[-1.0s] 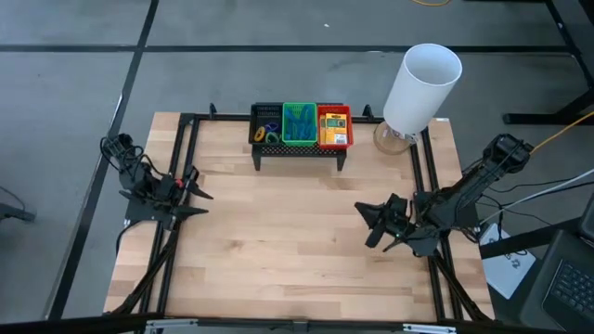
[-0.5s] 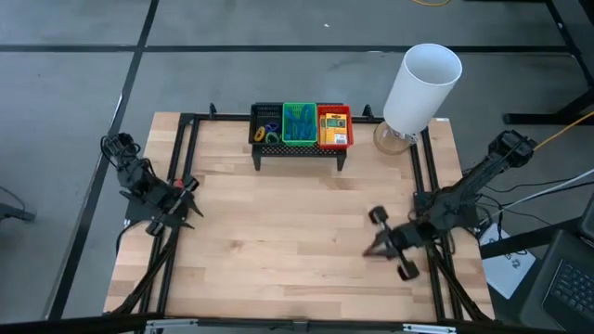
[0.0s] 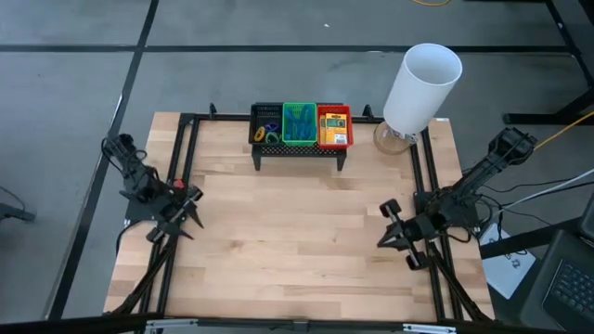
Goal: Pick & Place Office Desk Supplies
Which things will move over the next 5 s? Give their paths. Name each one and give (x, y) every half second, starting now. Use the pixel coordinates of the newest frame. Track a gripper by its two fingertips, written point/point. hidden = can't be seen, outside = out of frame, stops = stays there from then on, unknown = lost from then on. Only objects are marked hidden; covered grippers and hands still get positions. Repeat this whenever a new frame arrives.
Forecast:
robot's left gripper: (203, 230)/(194, 240) (220, 224)/(214, 235) (223, 216)/(219, 227) (223, 216)/(219, 227) (222, 222)/(216, 232) (222, 221)/(216, 232) stops
robot's right gripper: (378, 247)/(378, 246) (374, 239)/(374, 238) (367, 223)/(367, 222) (381, 222)/(380, 221) (380, 218)/(379, 217) (381, 215)/(381, 214) (383, 223)/(383, 222) stops

